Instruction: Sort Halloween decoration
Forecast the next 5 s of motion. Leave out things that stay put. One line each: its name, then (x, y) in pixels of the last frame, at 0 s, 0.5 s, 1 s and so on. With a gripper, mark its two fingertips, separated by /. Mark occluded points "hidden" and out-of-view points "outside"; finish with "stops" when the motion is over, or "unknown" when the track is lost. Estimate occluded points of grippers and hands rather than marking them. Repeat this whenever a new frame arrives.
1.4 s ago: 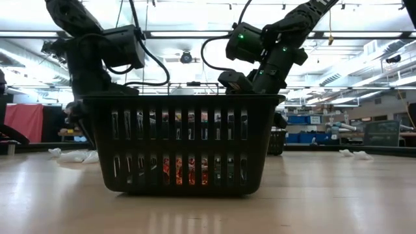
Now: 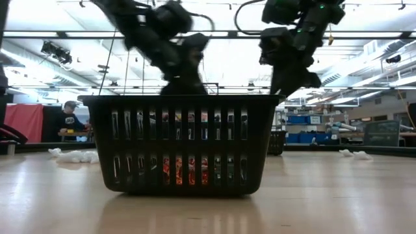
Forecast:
robot's left gripper: (206, 100)/(208, 98) (245, 123)/(247, 122) (242, 139)/(247, 137) (245, 119)/(253, 113) (234, 114)/(242, 107) (223, 116)/(232, 106) (223, 79)/(227, 72) (187, 70)/(191, 54) (162, 58)/(161, 42) (115, 89)/(116, 75) (94, 97)/(96, 85)
robot's right gripper: (270, 95)/(277, 102) (281, 82)/(287, 90) (281, 82)/(287, 90) (281, 82)/(288, 89) (297, 84)/(304, 91) (292, 83)/(300, 91) (328, 109)/(338, 112) (324, 116)/(339, 123) (303, 109)/(314, 119) (256, 125)/(259, 128) (247, 138)/(247, 140)

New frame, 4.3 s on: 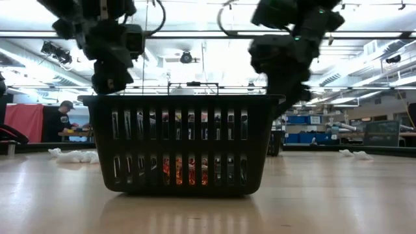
robot's left gripper: (130, 80)/(129, 66) (99, 96)/(100, 83) (90, 94)/(92, 82) (89, 95)/(92, 83) (90, 96)/(93, 84) (92, 95)/(95, 83) (92, 95)/(95, 83) (96, 95)/(99, 84) (100, 93)/(104, 82) stops
robot's right gripper: (264, 113)/(270, 120) (251, 131)/(251, 133) (247, 154)/(246, 154) (249, 163)/(247, 162) (249, 163)/(249, 163) (238, 151)/(238, 151) (233, 132)/(233, 133) (234, 115)/(235, 116) (243, 142)/(245, 142) (242, 141)/(247, 142) (253, 111)/(259, 115)

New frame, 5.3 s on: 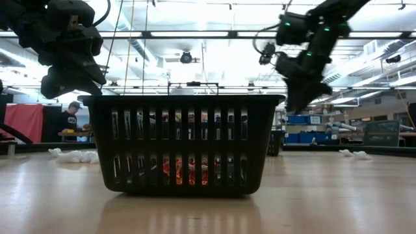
small white ghost decoration: (346, 153) (346, 153) (346, 153) (346, 153) (346, 153) (347, 153) (349, 152) (348, 151) (331, 148) (309, 141) hidden
robot's right gripper: (286, 112)/(294, 116) (341, 145)/(355, 145) (335, 156)/(355, 156) (336, 158)/(352, 157) (336, 158)/(347, 158) (339, 158)/(351, 158) (342, 158)/(347, 158) (341, 157)/(346, 158) (323, 152)/(328, 153) (303, 145)/(308, 147) (247, 122)/(251, 127)

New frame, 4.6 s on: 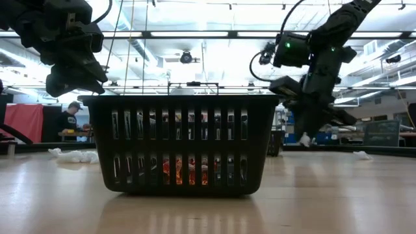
robot's left gripper: (102, 91)/(105, 80) (103, 91)/(105, 80) (103, 90)/(105, 79) (102, 90)/(105, 79) (102, 91)/(105, 79) (103, 90)/(106, 79) (96, 97)/(100, 87) (85, 118)/(93, 110) (109, 131)/(118, 126) (125, 144)/(131, 147) (131, 153)/(142, 155)
robot's right gripper: (295, 142)/(300, 145) (233, 118)/(237, 123) (160, 100)/(164, 104) (161, 118)/(165, 121) (169, 129)/(174, 131) (166, 127)/(174, 131) (178, 92)/(185, 96) (194, 94)/(200, 98) (219, 81)/(225, 85) (234, 57)/(239, 64) (234, 56)/(239, 63)

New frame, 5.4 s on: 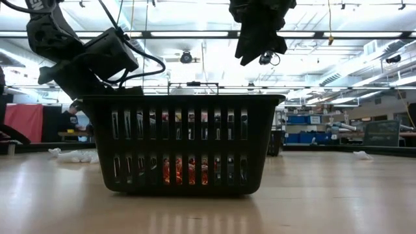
black slotted plastic basket: (181, 144) (181, 144) (181, 144) (181, 144) (181, 144) (190, 130) (202, 113) (210, 130) (214, 142) stops
robot's left gripper: (132, 157)/(141, 159) (132, 160)/(137, 162) (136, 155)/(140, 156) (145, 140)/(148, 135) (164, 75)/(164, 60) (197, 90)/(197, 71) (236, 125)/(242, 102) (237, 57)/(238, 21) (136, 107)/(132, 97) (101, 136)/(84, 137) (107, 151)/(87, 155)
robot's right gripper: (237, 58)/(242, 64) (241, 60)/(246, 66) (243, 54)/(248, 60) (245, 59)/(250, 64) (246, 68)/(251, 72) (238, 65)/(244, 69) (234, 59)/(240, 64) (234, 53)/(241, 58) (246, 40)/(252, 45) (245, 38)/(251, 44) (242, 36)/(249, 42)

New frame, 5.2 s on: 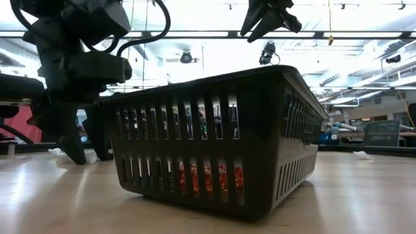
small white ghost decoration: (89, 157) (87, 157) (90, 156) (97, 156) (102, 157) (102, 157) (102, 157) (102, 157) (105, 157) (110, 156) (112, 157)
robot's left gripper: (100, 163)/(77, 168) (89, 167)/(76, 170) (90, 164)/(86, 165) (110, 150)/(109, 151) (116, 138)/(113, 137) (118, 139)/(86, 139) (114, 160)/(88, 163) (105, 161)/(93, 162) (109, 157)/(99, 158) (133, 136)/(126, 136) (125, 140)/(107, 139)

